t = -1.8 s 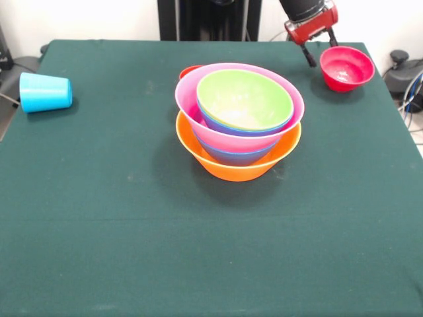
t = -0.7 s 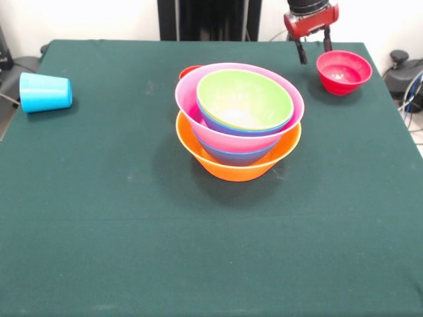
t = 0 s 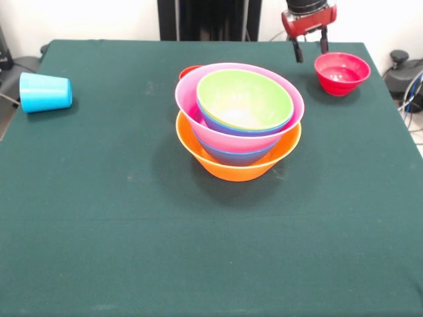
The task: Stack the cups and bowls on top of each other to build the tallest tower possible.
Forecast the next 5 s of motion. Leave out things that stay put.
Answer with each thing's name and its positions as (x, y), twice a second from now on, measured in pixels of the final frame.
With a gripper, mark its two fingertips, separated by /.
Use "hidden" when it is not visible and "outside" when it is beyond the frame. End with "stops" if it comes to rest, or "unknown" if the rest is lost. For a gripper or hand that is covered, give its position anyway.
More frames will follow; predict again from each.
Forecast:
small crimson bowl: (342, 73) (342, 73) (342, 73) (342, 73) (342, 73) (342, 73) (342, 73) (339, 73) (342, 79) (350, 83) (354, 84)
gripper: (324, 53)/(306, 60) (324, 48)/(306, 54) (323, 22)/(304, 28) (323, 19)/(303, 24) (325, 22)/(306, 27) (330, 49)/(311, 55) (333, 73)/(313, 78) (335, 91)/(314, 97) (336, 99)/(316, 104) (333, 102)/(331, 102) (334, 103)/(332, 103)

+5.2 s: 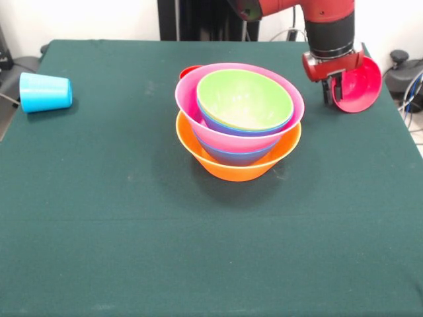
small crimson bowl: (355, 84) (358, 77) (362, 33) (335, 26) (323, 13) (333, 0) hidden hidden hidden hidden (362, 1)
gripper: (336, 102)/(335, 102) (349, 86)/(349, 86) (353, 46)/(353, 46) (323, 34)/(323, 34) (304, 20)/(304, 20) (308, 6)/(308, 6) outside outside outside outside (360, 23)/(360, 23)

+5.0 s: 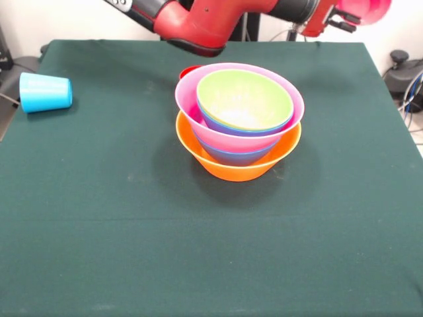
small crimson bowl: (362, 1) (357, 7) (351, 5) (343, 20) (338, 49) (342, 54) (342, 60) (338, 71) (324, 91) (328, 92) (328, 88)
red cup: (197, 89) (195, 89) (194, 90) (191, 91) (187, 92) (191, 92) stops
light green bowl: (245, 101) (245, 101) (245, 101) (245, 101) (247, 103) (249, 108) (248, 109) stops
gripper: (360, 23)/(360, 23) (356, 34)/(356, 34) (354, 28)/(354, 28) (347, 36)/(347, 36) (336, 70)/(336, 70) (344, 75)/(344, 75) (338, 84)/(338, 84) (334, 93)/(334, 93) (304, 108)/(304, 108) (307, 107)/(307, 107) (303, 98)/(303, 98)

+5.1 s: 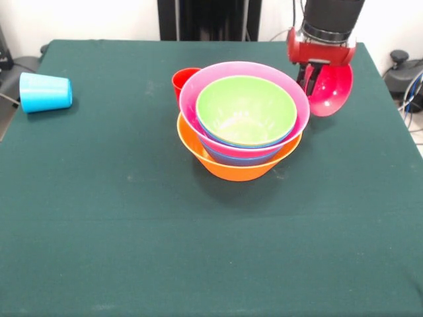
small crimson bowl: (328, 87) (350, 39) (381, 7) (382, 9) (354, 30) (347, 76) (344, 107) (347, 118) (341, 112) (328, 93) (317, 67)
gripper: (304, 96)/(304, 96) (319, 45)/(319, 45) outside (370, 7)/(370, 7) (325, 30)/(325, 30) (317, 82)/(317, 82) (315, 119)/(315, 119) (317, 125)/(317, 125) (311, 121)/(311, 121) (302, 100)/(302, 100) (269, 76)/(269, 76)

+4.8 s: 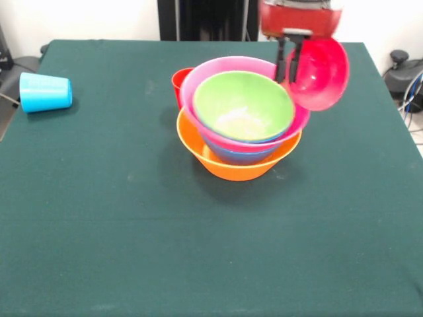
small crimson bowl: (317, 73) (319, 58) (350, 32) (398, 5) hidden hidden (402, 1) (390, 0) hidden (366, 0) (360, 4)
gripper: (287, 82)/(287, 82) (266, 74)/(266, 74) (330, 58)/(330, 58) (393, 12)/(393, 12) outside outside outside outside outside outside outside

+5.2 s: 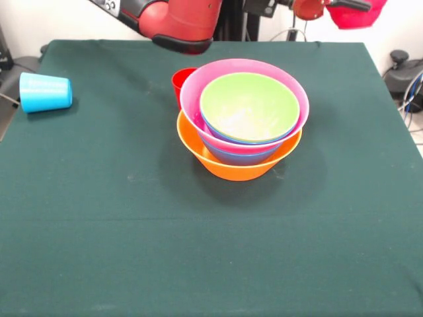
small crimson bowl: (356, 7) (357, 30) (356, 40) (367, 54) (368, 61) (363, 66) (356, 71) (349, 56) (342, 20) (333, 2) (329, 2)
large orange bowl: (239, 137) (239, 137) (239, 137) (249, 143) (245, 147) stops
blue bowl: (241, 131) (244, 132) (247, 133) (254, 141) (251, 143) stops
large pink bowl: (245, 106) (246, 110) (250, 112) (262, 121) (254, 122) stops
blue bowl: (249, 112) (251, 115) (254, 118) (268, 127) (255, 125) stops
light green bowl: (250, 108) (252, 110) (256, 112) (270, 122) (256, 119) stops
gripper: outside (370, 25)/(370, 25) (368, 36)/(368, 36) (382, 51)/(382, 51) (381, 57)/(381, 57) (378, 63)/(378, 63) (369, 71)/(369, 71) (361, 66)/(361, 66) (364, 0)/(364, 0) outside outside

